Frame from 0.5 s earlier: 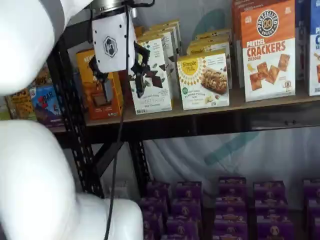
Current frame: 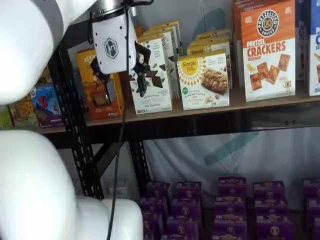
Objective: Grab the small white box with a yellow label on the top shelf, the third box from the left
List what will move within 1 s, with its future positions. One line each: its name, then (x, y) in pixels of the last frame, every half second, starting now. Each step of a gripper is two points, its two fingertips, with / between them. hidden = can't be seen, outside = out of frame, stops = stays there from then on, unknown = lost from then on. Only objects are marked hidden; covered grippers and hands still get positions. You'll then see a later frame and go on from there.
gripper: (113, 98)/(141, 95) (130, 88)/(157, 83) (151, 71)/(178, 64)

